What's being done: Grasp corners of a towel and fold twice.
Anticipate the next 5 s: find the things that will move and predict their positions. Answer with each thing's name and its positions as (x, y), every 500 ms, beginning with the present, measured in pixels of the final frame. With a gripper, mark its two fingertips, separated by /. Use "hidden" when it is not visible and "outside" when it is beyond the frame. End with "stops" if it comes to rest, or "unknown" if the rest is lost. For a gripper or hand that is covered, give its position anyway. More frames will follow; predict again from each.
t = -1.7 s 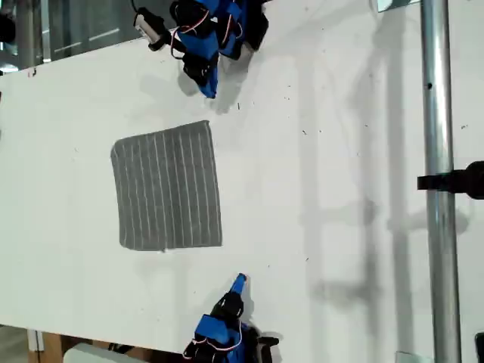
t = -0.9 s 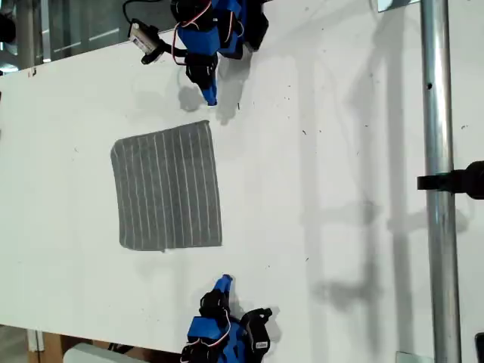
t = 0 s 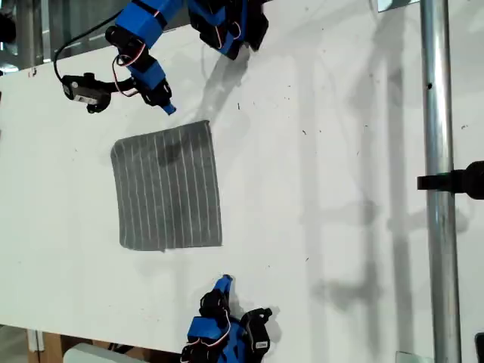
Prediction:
robot's left gripper: (227, 274)/(227, 274) (227, 274)/(227, 274) (227, 274)/(227, 274) (227, 274)/(227, 274) (227, 274)/(227, 274) (215, 270)/(215, 270) (198, 239)/(198, 239) (198, 229)/(183, 243) (211, 228)/(196, 243) (209, 229)/(200, 240) (215, 227)/(215, 228)
robot's right gripper: (171, 110)/(171, 110) (167, 120)/(154, 99) (188, 123)/(176, 105) (196, 124)/(186, 110) (194, 129)/(194, 129) stops

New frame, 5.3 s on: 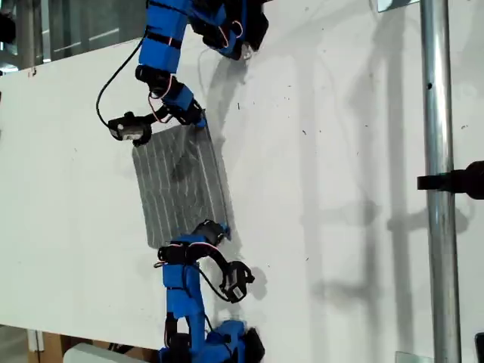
gray striped towel: (181, 185) (209, 189) (197, 190) (179, 191) (183, 194) (187, 195) (190, 196) (190, 196) (193, 186) (200, 162) (208, 137)
robot's left gripper: (226, 229)/(226, 229) (251, 249)/(251, 249) (201, 243)/(201, 244) (162, 239)/(162, 240) (185, 245)/(185, 246) (204, 239)/(203, 241) (194, 258)/(188, 281) (206, 268)/(204, 277) (223, 271)/(223, 271) (225, 271)/(225, 271) (228, 271)/(228, 271)
robot's right gripper: (201, 123)/(201, 122) (233, 109)/(233, 109) (191, 121)/(190, 121) (139, 134)/(139, 134) (174, 136)/(174, 136) (185, 134)/(185, 134) (181, 123)/(175, 105) (179, 101)/(181, 75) (182, 127)/(185, 102) (185, 137)/(185, 135) (194, 87)/(194, 87)

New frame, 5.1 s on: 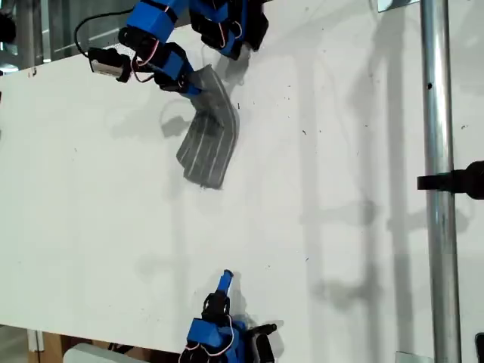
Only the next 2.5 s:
gray striped towel: (209, 134) (206, 148) stops
robot's left gripper: (228, 271)/(228, 271) (229, 270)/(229, 270) (231, 269)/(231, 269) (234, 268)/(234, 270) (238, 275)/(237, 279) (239, 276)/(236, 279)
robot's right gripper: (194, 92)/(194, 91) (183, 147)/(183, 146) (140, 147)/(143, 140) (188, 100)/(188, 100) (221, 96)/(224, 90) (230, 96)/(232, 88)

